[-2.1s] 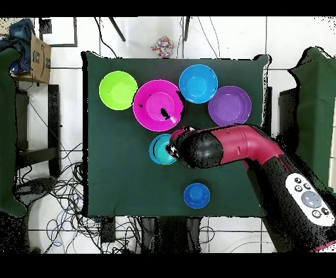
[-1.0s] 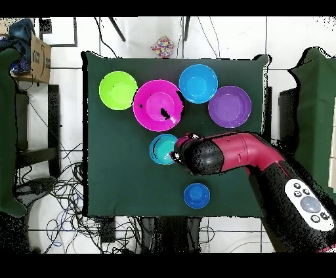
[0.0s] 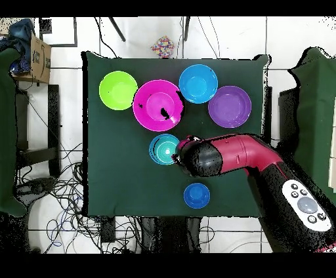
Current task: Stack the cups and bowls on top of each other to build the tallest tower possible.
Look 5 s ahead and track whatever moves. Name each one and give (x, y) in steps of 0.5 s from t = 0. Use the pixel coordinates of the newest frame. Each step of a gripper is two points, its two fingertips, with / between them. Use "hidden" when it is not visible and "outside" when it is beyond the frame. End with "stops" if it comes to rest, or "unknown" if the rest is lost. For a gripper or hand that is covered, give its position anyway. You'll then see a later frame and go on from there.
gripper: (184, 148)/(184, 148) (180, 145)/(180, 145) (165, 128)/(165, 128) (142, 102)/(142, 102) (131, 89)/(131, 89) (132, 87)/(140, 78) (135, 80)/(144, 71) (130, 74)/(139, 65) (113, 81)/(121, 72) (107, 84)/(114, 76) (115, 77)/(123, 69)

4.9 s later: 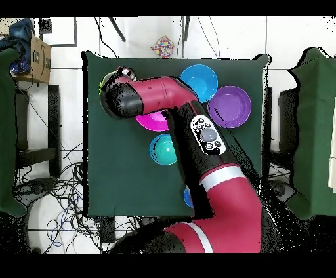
gripper: (114, 77)/(122, 69) (119, 76)/(127, 68) (125, 80)/(133, 73) (129, 86)/(136, 78) (127, 91)/(134, 83) (124, 97)/(131, 89) (121, 105)/(127, 96) (119, 108)/(126, 100) (118, 110)/(124, 102) (115, 111)/(121, 103) (114, 115)/(121, 108)

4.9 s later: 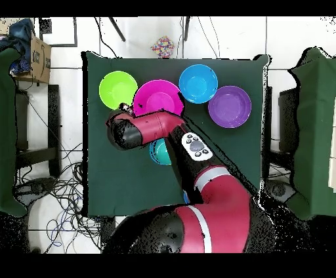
lime green bowl: (119, 91) (117, 93) (115, 99) (114, 105) (114, 105) (118, 96) (119, 92) stops
gripper: (115, 114)/(121, 106) (115, 117)/(121, 110) (114, 121)/(120, 113) (116, 121)/(116, 121) (116, 121)/(116, 121) (116, 114)/(116, 114) (116, 105)/(116, 105) (112, 109)/(119, 102) (112, 109)/(119, 102) (110, 104)/(117, 96) (110, 108)/(117, 101)

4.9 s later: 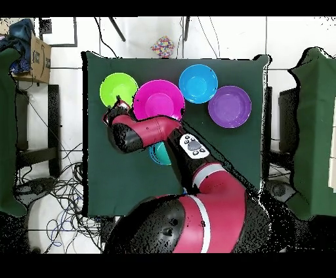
lime green bowl: (119, 92) (116, 94) (115, 93) (115, 93) (115, 93) (115, 93) (115, 93) (115, 93) (116, 96) (116, 100) (114, 95)
gripper: (110, 108)/(117, 101) (114, 109)/(116, 107) (117, 107)/(117, 107) (117, 107)/(120, 104) (117, 108)/(124, 101) (116, 110)/(123, 103) (113, 115)/(119, 107) (115, 119)/(121, 112) (116, 123)/(122, 115) (118, 128)/(123, 120) (116, 123)/(122, 115)

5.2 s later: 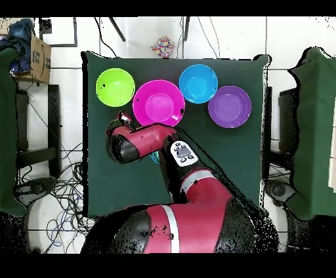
gripper: (114, 120)/(120, 112) (110, 122)/(115, 114) (110, 122)/(116, 115) (106, 113)/(112, 105) (99, 107)/(105, 99) (99, 111)/(105, 103) (100, 113)/(107, 105) (100, 113)/(106, 105) (97, 112)/(103, 104) (97, 107)/(103, 99) (96, 100)/(103, 93)

